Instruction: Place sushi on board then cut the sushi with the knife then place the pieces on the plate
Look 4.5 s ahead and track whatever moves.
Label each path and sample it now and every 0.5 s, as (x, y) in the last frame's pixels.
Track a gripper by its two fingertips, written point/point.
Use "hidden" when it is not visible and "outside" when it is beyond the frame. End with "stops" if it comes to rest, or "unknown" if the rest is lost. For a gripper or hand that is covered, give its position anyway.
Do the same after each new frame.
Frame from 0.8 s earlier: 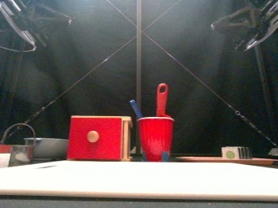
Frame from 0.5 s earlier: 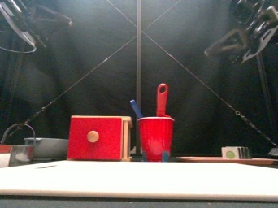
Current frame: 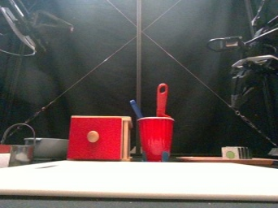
green toy sushi roll: (236, 153) (236, 153) (236, 153) (236, 153) (235, 153) (232, 152) (228, 123) (226, 116) (224, 109) (222, 102)
left gripper: (73, 30)/(72, 27) (73, 39)/(72, 37) (73, 44)/(72, 42) (73, 47)/(72, 45) (72, 51)/(71, 49) (71, 54)/(70, 52) (71, 56)/(70, 53) (70, 60)/(69, 57) (68, 64)/(68, 62) (67, 68)/(67, 66)
right gripper: (232, 107)/(235, 109) (230, 119)/(244, 124) (228, 132)/(248, 138) (225, 146)/(247, 152) (223, 152)/(245, 158) (226, 154)/(238, 158) (227, 128)/(233, 130) (218, 121)/(230, 122) (210, 115)/(227, 113) (201, 109)/(225, 104)

